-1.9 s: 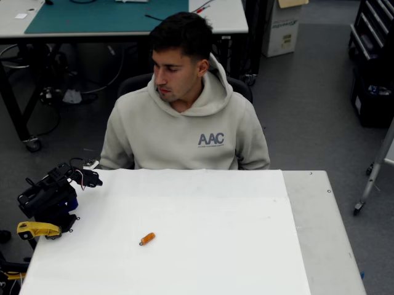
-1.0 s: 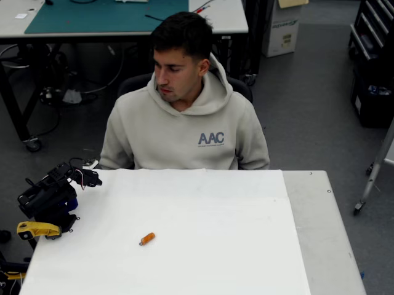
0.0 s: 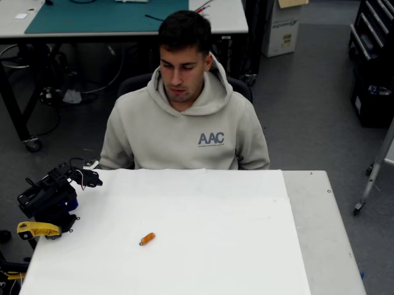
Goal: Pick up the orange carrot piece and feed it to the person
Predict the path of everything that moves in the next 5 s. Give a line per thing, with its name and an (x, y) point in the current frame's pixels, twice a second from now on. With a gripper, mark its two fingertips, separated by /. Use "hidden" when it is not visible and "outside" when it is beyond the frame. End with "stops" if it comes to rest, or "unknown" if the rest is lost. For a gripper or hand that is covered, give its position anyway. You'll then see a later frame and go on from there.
gripper: (103, 185)/(103, 185) (107, 178)/(107, 178) (120, 180)/(120, 180) (128, 197)/(128, 197) (134, 215)/(134, 215) (140, 229)/(140, 229) (145, 233)/(145, 233) (143, 237)/(143, 237) (144, 237)/(144, 237) (144, 237)/(148, 244) (145, 235)/(149, 242)

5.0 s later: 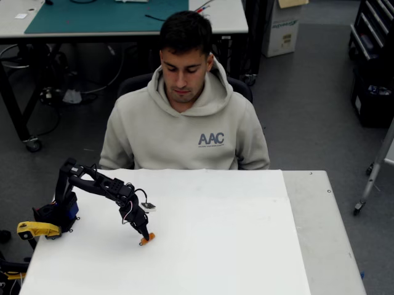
orange carrot piece: (148, 238) (148, 238) (150, 240) (151, 242) (151, 242) (151, 242) (152, 237) (169, 206) (178, 175) (184, 146) (185, 119)
gripper: (145, 235)/(149, 242) (143, 239)/(147, 247) (155, 244)/(159, 251) (154, 247)/(157, 254) (143, 250)/(145, 252) (142, 250)/(144, 253) (153, 240)/(155, 242) (175, 206)/(176, 207) (185, 159)/(186, 159) (190, 139)/(191, 137) (186, 116)/(187, 113)

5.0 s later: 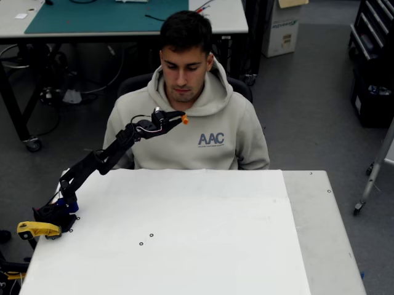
orange carrot piece: (185, 119) (179, 102) (176, 99) (176, 99) (177, 101) (177, 100) (176, 99) (177, 97) stops
gripper: (186, 116)/(187, 113) (179, 98)/(177, 96) (177, 96)/(175, 93) (177, 96)/(175, 93) (179, 98)/(177, 96) (178, 97)/(176, 95) (178, 97)/(176, 94) (178, 97)/(172, 89) (187, 107)/(181, 99) (197, 121)/(193, 114) (200, 130)/(200, 130)

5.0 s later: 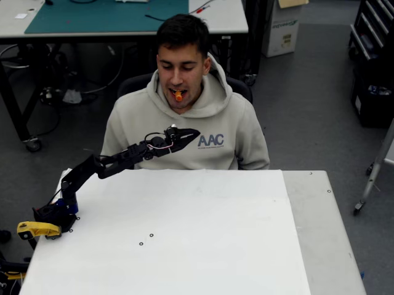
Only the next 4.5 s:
gripper: (200, 130)/(200, 130) (193, 136)/(193, 136) (173, 144)/(173, 144) (141, 151)/(141, 151) (122, 163)/(122, 163) (108, 171)/(108, 171) (101, 180)/(101, 180) stops

